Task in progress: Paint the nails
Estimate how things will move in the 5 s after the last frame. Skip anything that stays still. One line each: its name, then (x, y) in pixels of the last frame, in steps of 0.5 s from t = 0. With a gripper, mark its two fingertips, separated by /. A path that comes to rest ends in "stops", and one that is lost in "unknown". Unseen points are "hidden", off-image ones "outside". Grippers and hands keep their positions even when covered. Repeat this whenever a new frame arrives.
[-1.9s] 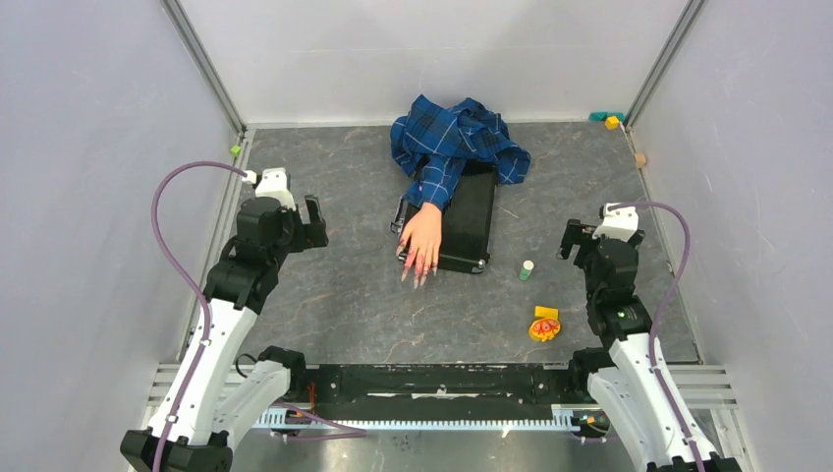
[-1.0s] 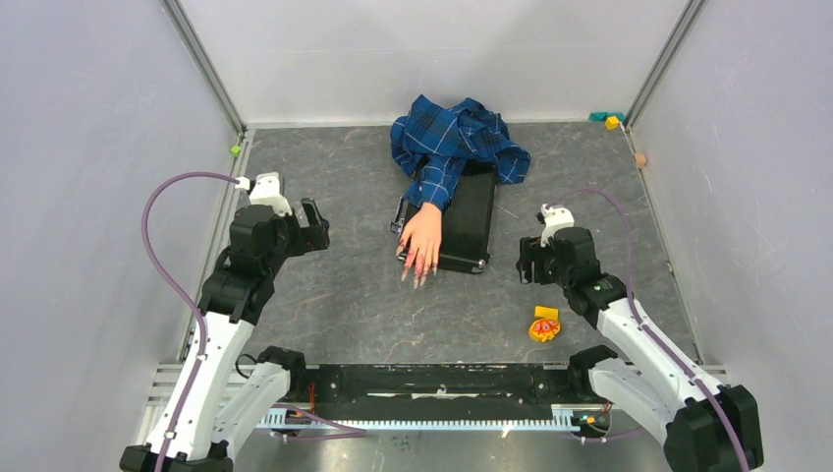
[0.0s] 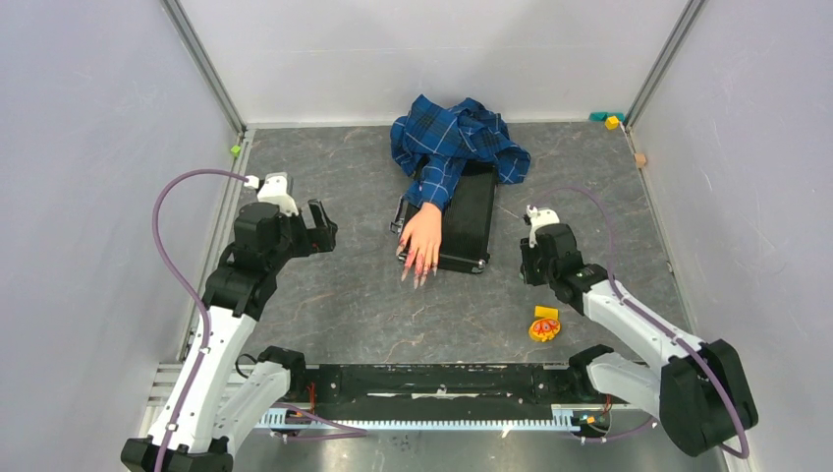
green nail polish bottle with white cap: hidden hidden (499, 252) (462, 254) (437, 263) (432, 266) (429, 269) (428, 274) (423, 247) (418, 243) (413, 244)
robot's left gripper: (297, 229)/(335, 225) (301, 226)/(338, 224) (383, 220)/(413, 241) (429, 266)/(447, 302) (421, 255)/(440, 284) (426, 265)/(431, 273) (427, 270)/(433, 279) (430, 288)/(434, 298) (430, 259)/(435, 268) (425, 252)/(431, 259) (421, 251)/(428, 258)
robot's right gripper: (525, 269)/(531, 268) (525, 260)/(532, 258) (501, 249)/(507, 247) (464, 255)/(470, 252) (434, 254)/(438, 251) (429, 255)/(433, 252) (430, 257)/(434, 254) (434, 275)/(436, 271) (439, 248)/(451, 229) (416, 232)/(431, 218) (403, 231)/(414, 221)

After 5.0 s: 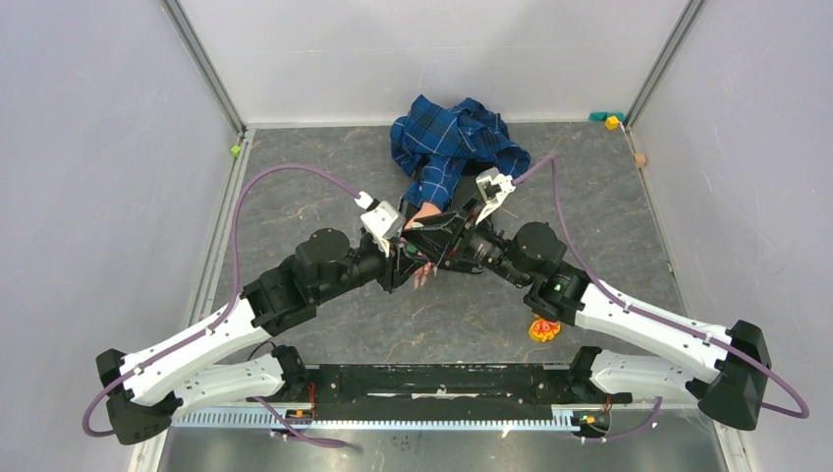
green nail polish bottle with white cap: (413, 244) (411, 243) (409, 246) (412, 264) (415, 273) (418, 250) (409, 252) stops
robot's left gripper: (421, 251)/(428, 258) (419, 251)/(426, 259) (420, 257)/(426, 265) (429, 279)/(433, 289) (429, 278)/(433, 313) (409, 244)/(430, 282) (406, 240)/(426, 265) (412, 245)/(426, 263) (417, 253)/(424, 262) (417, 261)/(422, 271) (412, 253)/(418, 262)
robot's right gripper: (403, 230)/(413, 221) (405, 226)/(409, 222) (401, 234)/(404, 228) (403, 257)/(404, 249) (407, 267)/(407, 259) (412, 237)/(415, 231) (402, 240)/(406, 235) (402, 237)/(406, 232) (406, 238)/(410, 233) (414, 252)/(426, 231) (419, 256)/(436, 223)

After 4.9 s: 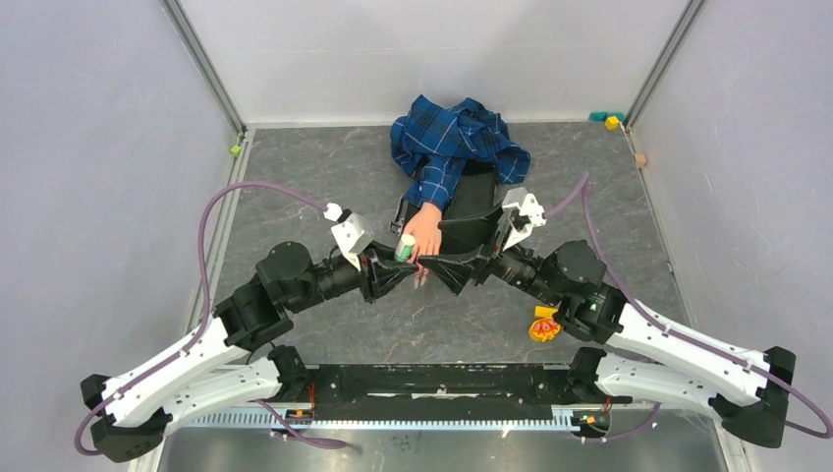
green nail polish bottle with white cap: (405, 249) (405, 245) (403, 242) (398, 241) (397, 239) stops
robot's left gripper: (413, 255)/(419, 265) (412, 251)/(418, 260) (411, 250)/(418, 259) (407, 247)/(413, 256) (404, 244)/(411, 252) stops
robot's right gripper: (419, 256)/(437, 225) (401, 250)/(420, 222) (395, 243)/(420, 218) (413, 239)/(442, 216) (423, 242)/(451, 221) (397, 245)/(410, 231) (394, 243)/(405, 232) (395, 241)/(407, 230) (393, 237)/(405, 227) (390, 233)/(402, 224) (387, 233)/(399, 225)

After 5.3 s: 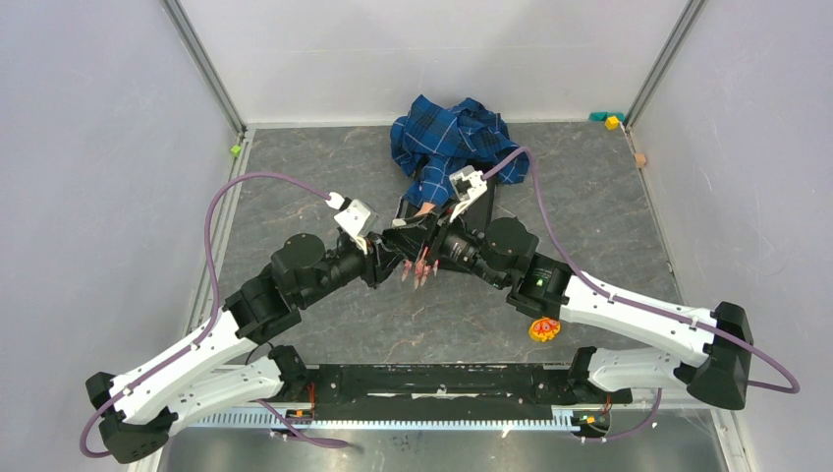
green nail polish bottle with white cap: (396, 233) (402, 242) (411, 257) (417, 270) (405, 254) (395, 237) (394, 234) (394, 232) (394, 234) (396, 241) (411, 268)
robot's left gripper: (403, 243)/(411, 250) (405, 247)/(412, 255) (430, 272)/(431, 284) (434, 282)/(434, 294) (413, 250)/(418, 259) (405, 243)/(412, 251) (404, 242)/(411, 249) (404, 241)/(411, 248) (406, 243)/(413, 250) (409, 247)/(415, 255) (431, 282)/(430, 294)
robot's right gripper: (385, 230)/(395, 224) (388, 231)/(392, 226) (405, 259)/(406, 250) (412, 279)/(411, 257) (417, 253)/(427, 220) (397, 244)/(406, 226) (394, 240)/(401, 225) (390, 229)/(397, 220) (384, 229)/(391, 221) (386, 235)/(389, 229) (401, 275)/(399, 265)

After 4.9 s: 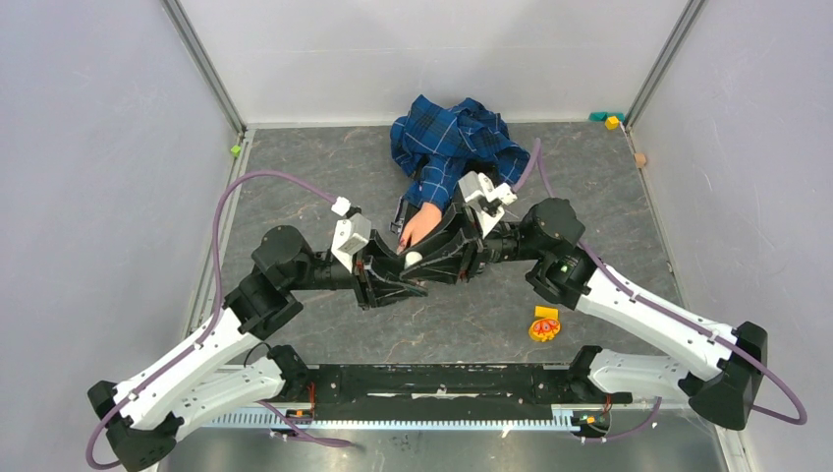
green nail polish bottle with white cap: (411, 267) (413, 278) (400, 251) (388, 227) (388, 226) (388, 226) (388, 226) (388, 226) (388, 226) (392, 232) (402, 241)
robot's left gripper: (430, 279)/(430, 290) (431, 288)/(430, 300) (417, 259)/(420, 270) (397, 235)/(405, 241) (397, 234)/(405, 241) (398, 234)/(405, 240) (399, 234)/(406, 240) (399, 234)/(406, 240) (400, 237)/(407, 243) (409, 243)/(415, 252) (422, 251)/(425, 262)
robot's right gripper: (400, 270)/(398, 260) (406, 290)/(398, 266) (412, 249)/(417, 210) (407, 216)/(420, 198) (391, 227)/(403, 215) (385, 225)/(395, 215) (383, 223)/(392, 216) (377, 220)/(384, 214) (372, 223)/(378, 217) (377, 228)/(382, 221) (390, 239)/(392, 230)

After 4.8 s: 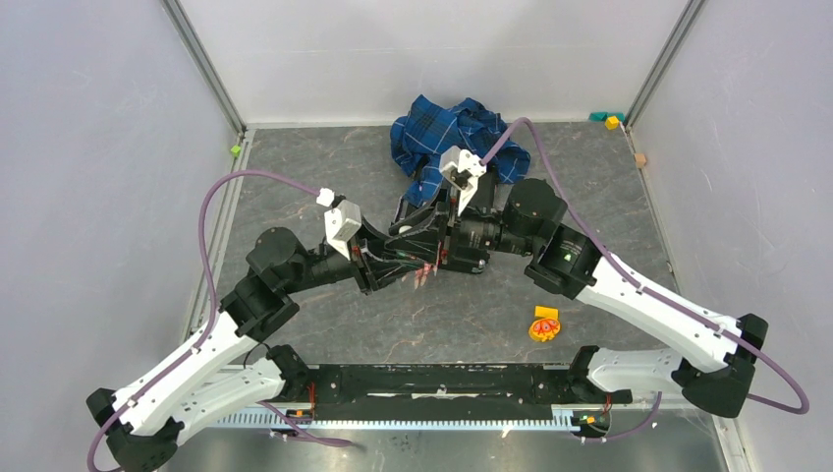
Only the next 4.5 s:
green nail polish bottle with white cap: (402, 244) (400, 234) (390, 220) stops
robot's left gripper: (421, 250)/(424, 261) (416, 244)/(420, 254) (400, 230)/(407, 236) (398, 228)/(404, 234) (398, 227)/(405, 233) (402, 230)/(408, 236) (409, 233)/(414, 240) (421, 245)/(423, 255) (409, 235)/(413, 243) (400, 228)/(407, 234)
robot's right gripper: (388, 238)/(390, 229) (398, 241)/(410, 205) (394, 221)/(411, 198) (385, 225)/(398, 208) (379, 225)/(390, 211) (373, 221)/(382, 210) (381, 217)/(385, 211) (390, 234)/(391, 226) (407, 229)/(418, 192) (388, 226)/(400, 208)

